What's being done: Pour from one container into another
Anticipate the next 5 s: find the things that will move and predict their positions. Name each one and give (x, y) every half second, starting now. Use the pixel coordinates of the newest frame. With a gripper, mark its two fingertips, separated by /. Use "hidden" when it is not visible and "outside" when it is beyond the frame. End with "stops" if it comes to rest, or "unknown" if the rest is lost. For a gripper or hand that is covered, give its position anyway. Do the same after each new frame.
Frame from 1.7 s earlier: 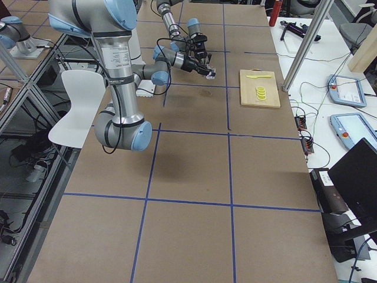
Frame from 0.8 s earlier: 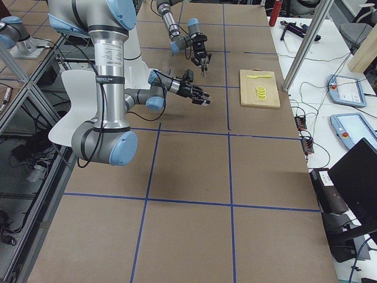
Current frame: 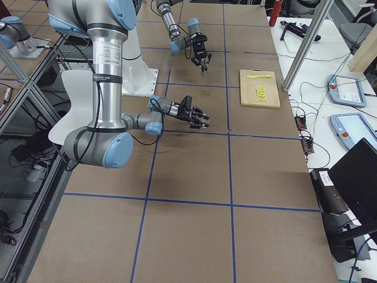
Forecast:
clear glass cup: (204, 121) (201, 125) (198, 128) stops
robot's right gripper: (209, 119)/(209, 126) (205, 124)/(205, 131) (203, 127)/(202, 133) (202, 128)/(201, 134) (201, 127)/(201, 133) (201, 127)/(201, 133) (199, 123)/(199, 134) (199, 122)/(199, 134) (200, 122)/(200, 133) (201, 113)/(201, 124) (209, 112)/(210, 124)

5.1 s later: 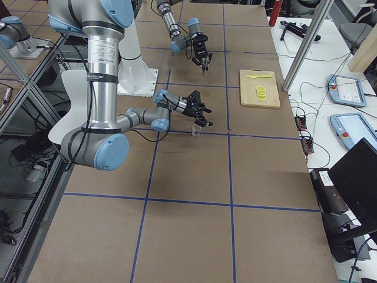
metal jigger: (204, 66) (205, 65) (206, 63) (207, 59) (208, 49) (208, 39) (206, 32) (203, 28) (200, 30) (199, 32) (199, 34)
robot's left gripper: (204, 73)/(201, 74) (204, 73)/(201, 73) (205, 71)/(202, 72) (206, 67)/(203, 68) (208, 57)/(205, 58) (207, 46)/(205, 47) (201, 37)/(199, 37) (204, 32)/(202, 33) (200, 36)/(198, 37) stops
robot's right gripper: (211, 113)/(212, 125) (219, 120)/(222, 133) (223, 130)/(229, 144) (220, 145)/(226, 161) (211, 159)/(218, 177) (209, 162)/(215, 180) (206, 163)/(212, 182) stops

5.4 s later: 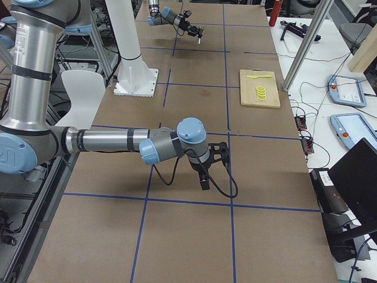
robot's left gripper: (199, 40)/(198, 41) (200, 40)/(199, 41) (200, 41)/(200, 42) (200, 43)/(200, 44) (200, 44)/(200, 45) (200, 44)/(199, 45) (200, 46)/(199, 47) (199, 47)/(199, 48) (200, 45)/(197, 49) (199, 42)/(196, 48) (200, 36)/(196, 41)
robot's right gripper: (205, 167)/(207, 187) (197, 172)/(199, 191) (189, 179)/(192, 198) stops

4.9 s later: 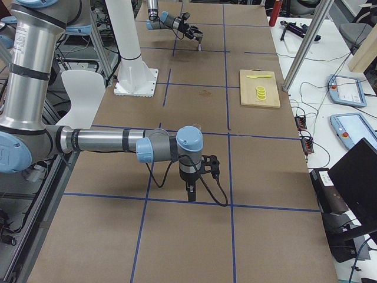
robot's left gripper: (200, 38)/(196, 43) (200, 33)/(196, 38) (201, 31)/(196, 36) (211, 25)/(204, 31) (221, 11)/(213, 18) outside/(220, 5) outside outside/(204, 2) stops
robot's right gripper: (189, 180)/(191, 199) (189, 180)/(192, 199) (190, 180)/(192, 199) (190, 180)/(192, 199) (189, 181)/(191, 200) (189, 182)/(190, 201) (187, 184)/(189, 204) (187, 185)/(188, 205) (189, 184)/(190, 203) (188, 184)/(190, 203) (185, 187)/(186, 206)

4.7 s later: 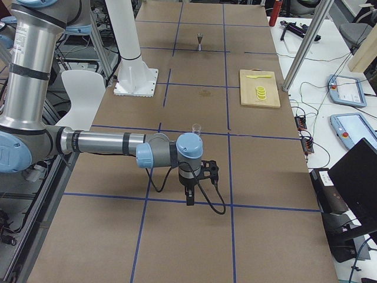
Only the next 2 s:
robot's right gripper: (188, 183)/(190, 203) (184, 189)/(185, 208) stops

